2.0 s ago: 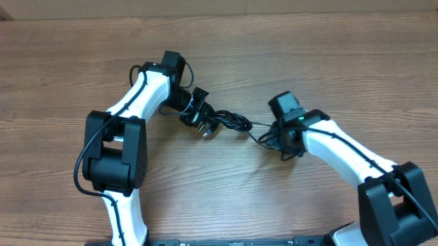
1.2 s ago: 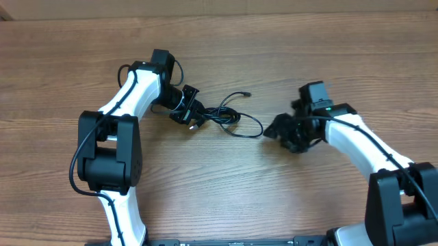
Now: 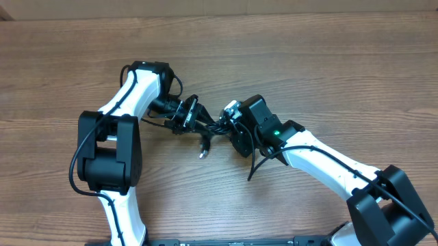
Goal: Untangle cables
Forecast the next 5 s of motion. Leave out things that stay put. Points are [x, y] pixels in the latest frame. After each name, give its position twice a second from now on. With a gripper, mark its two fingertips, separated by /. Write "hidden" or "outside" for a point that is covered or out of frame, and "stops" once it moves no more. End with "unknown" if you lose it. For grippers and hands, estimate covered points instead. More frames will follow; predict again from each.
black cable bundle: [216, 129] [216, 126] [222, 120] [221, 119] [219, 122] [220, 124] [223, 124] [226, 123] [230, 125] [233, 127] [236, 129]
robot's left gripper: [215, 134]/[217, 128] [216, 128]/[216, 128] [223, 122]/[223, 121] [224, 119]/[224, 119] [199, 127]/[199, 127] [193, 133]/[206, 128] [201, 123]/[209, 121] [206, 114]/[207, 114] [218, 114]/[218, 114] [227, 117]/[227, 117] [226, 117]/[226, 117]
robot's right gripper: [235, 137]/[235, 137] [227, 148]/[232, 142] [230, 141]/[239, 131] [226, 128]/[239, 120] [249, 150]/[260, 151] [253, 133]/[261, 136] [253, 126]/[265, 131] [260, 121]/[268, 126] [267, 112]/[277, 122] [275, 113]/[284, 129] [267, 107]/[275, 125]

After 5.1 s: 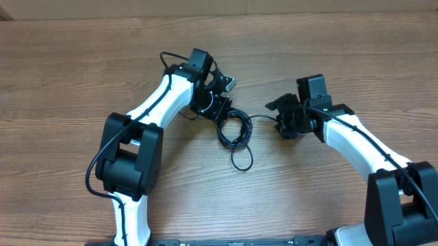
robot's left gripper: [226, 117]/[226, 117] [230, 119]/[230, 119] [232, 120]/[232, 120] [227, 115]/[227, 115] [232, 116]/[232, 116] [238, 117]/[238, 117] [235, 117]/[236, 117] [229, 119]/[229, 119] [225, 117]/[225, 117] stops
robot's right gripper: [268, 108]/[276, 125] [278, 122]/[278, 122] [249, 116]/[249, 116] [242, 134]/[242, 134] [235, 141]/[235, 141] [232, 134]/[238, 141] [240, 124]/[252, 134] [282, 125]/[296, 131] [288, 140]/[296, 154] [274, 138]/[276, 148] [272, 138]/[272, 138]

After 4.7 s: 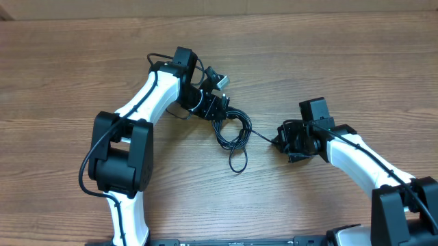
black cable bundle: [234, 130] [233, 126] [233, 127] [236, 128] [236, 128] [235, 125] [235, 123] stops
robot's right gripper: [274, 143]/[274, 143] [254, 124]/[254, 124] [229, 142]/[229, 142] [241, 131]/[241, 131] [242, 123]/[248, 133] [254, 112]/[254, 112] [237, 120]/[237, 120] [235, 106]/[235, 106] [240, 119]/[240, 119] [254, 110]/[254, 110] [250, 129]/[254, 131]

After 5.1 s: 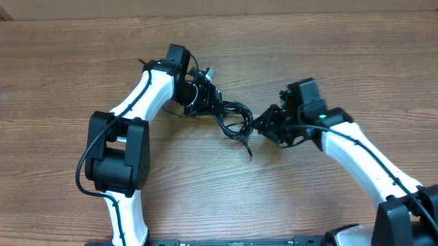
black cable bundle: [235, 120] [228, 119] [235, 117] [237, 115] [238, 113] [238, 108] [223, 117] [218, 122] [222, 126] [221, 135] [226, 131]
robot's left gripper: [224, 110]/[224, 110] [219, 117]/[220, 117] [226, 115]/[226, 115] [228, 113]/[228, 113] [229, 113]/[229, 113] [226, 105]/[226, 105] [208, 111]/[209, 111] [206, 111]/[206, 111] [199, 110]/[211, 114] [193, 126]/[205, 126] [213, 116]/[213, 116]
robot's right gripper: [253, 126]/[259, 130] [241, 140]/[250, 139] [242, 125]/[257, 122] [243, 119]/[253, 117] [243, 119]/[253, 115] [254, 149]/[254, 149] [267, 146]/[268, 146] [259, 134]/[259, 134] [263, 128]/[268, 127] [247, 130]/[263, 125] [239, 131]/[252, 128]

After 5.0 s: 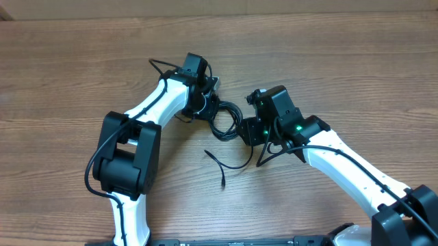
robot's left gripper: [213, 116]/[213, 116] [227, 114]/[227, 115] [228, 114]/[228, 114] [228, 113]/[228, 113] [227, 113]/[227, 113] [227, 113]/[227, 113] [227, 113]/[227, 113] [223, 111]/[223, 111] stops
robot's right gripper: [239, 131]/[252, 128] [236, 124]/[249, 121] [235, 116]/[247, 111] [240, 120]/[250, 114] [237, 118]/[247, 110] [237, 122]/[244, 117] [237, 125]/[242, 120] [239, 127]/[243, 123] [233, 129]/[242, 120] [232, 123]/[239, 116] [240, 123]/[240, 123]

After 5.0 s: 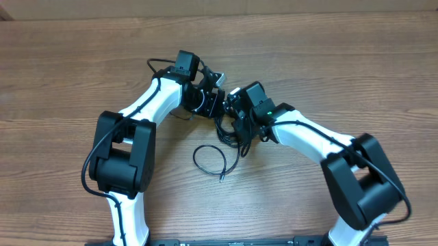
black cable bundle: [225, 136] [226, 131] [227, 131] [226, 131] [225, 130] [225, 130] [225, 130] [223, 129] [220, 129] [214, 128] [210, 132]
robot's left gripper: [222, 112]/[222, 112] [217, 111]/[217, 111] [216, 111]/[216, 111] [216, 111]/[216, 111] [216, 111]/[216, 111] [216, 111]/[216, 111] [215, 111]/[215, 111] [215, 111]/[215, 111] [199, 112]/[202, 112] [173, 110]/[192, 107] [185, 108]/[191, 107]
robot's right gripper: [240, 123]/[240, 123] [260, 127]/[260, 127] [261, 139]/[268, 141] [249, 117]/[253, 116] [233, 114]/[239, 109] [237, 117]/[237, 117] [248, 118]/[248, 118] [254, 124]/[255, 124] [268, 141]/[272, 141] [266, 151]/[282, 152] [249, 132]/[272, 132]

